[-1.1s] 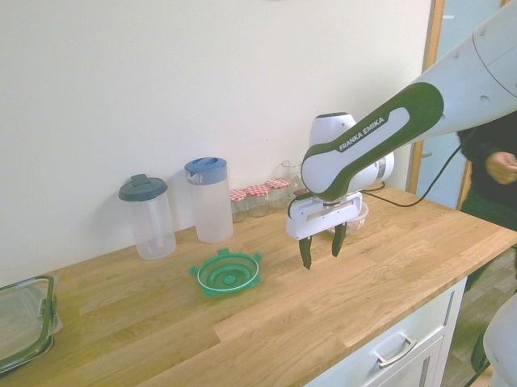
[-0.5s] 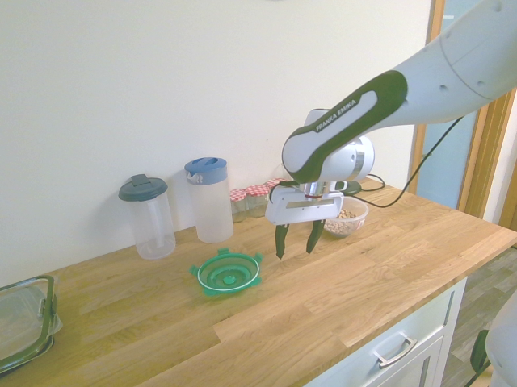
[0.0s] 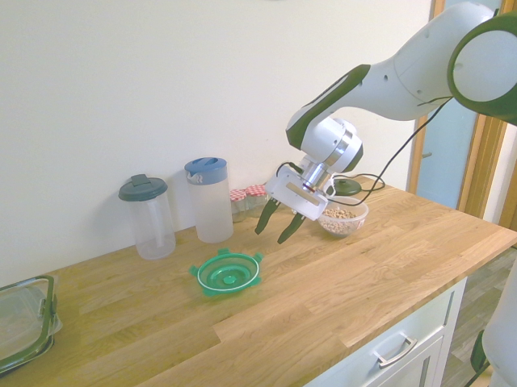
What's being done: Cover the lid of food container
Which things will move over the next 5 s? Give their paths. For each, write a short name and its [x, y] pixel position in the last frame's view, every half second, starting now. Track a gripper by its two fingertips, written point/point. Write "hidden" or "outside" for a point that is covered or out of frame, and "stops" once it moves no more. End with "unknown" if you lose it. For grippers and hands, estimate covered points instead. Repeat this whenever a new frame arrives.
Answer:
green round plastic lid: [228, 273] [228, 273] [228, 273] [227, 274] [227, 274] [227, 274] [224, 276] [247, 245] [280, 203] [318, 171] [353, 149]
robot gripper: [257, 235]/[279, 244] [250, 244]/[271, 255] [243, 254]/[263, 266] [225, 258]/[251, 269] [221, 260]/[248, 270] [230, 265]/[249, 270] [236, 270]/[246, 271] [259, 237]/[265, 236] [288, 191]/[292, 188] [321, 157]/[323, 153] [351, 136]/[352, 132]

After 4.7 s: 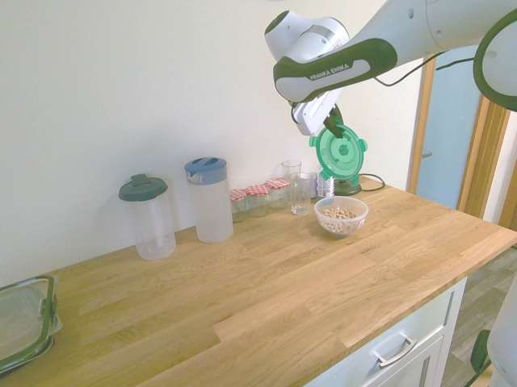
green round plastic lid: [339, 152] [364, 146] [359, 164] [350, 177] [350, 182] [348, 185] [345, 189] [345, 195] [343, 200] [341, 204] [339, 207]
robot gripper: [340, 138]/[342, 134] [360, 134]/[361, 131] [351, 154]/[353, 150] [341, 169]/[342, 165] [339, 175]/[341, 171] [338, 178]/[339, 174] [334, 181]/[336, 177] [334, 191]/[336, 182] [312, 196]/[321, 185] [287, 202]/[304, 187] [269, 206]/[292, 189]

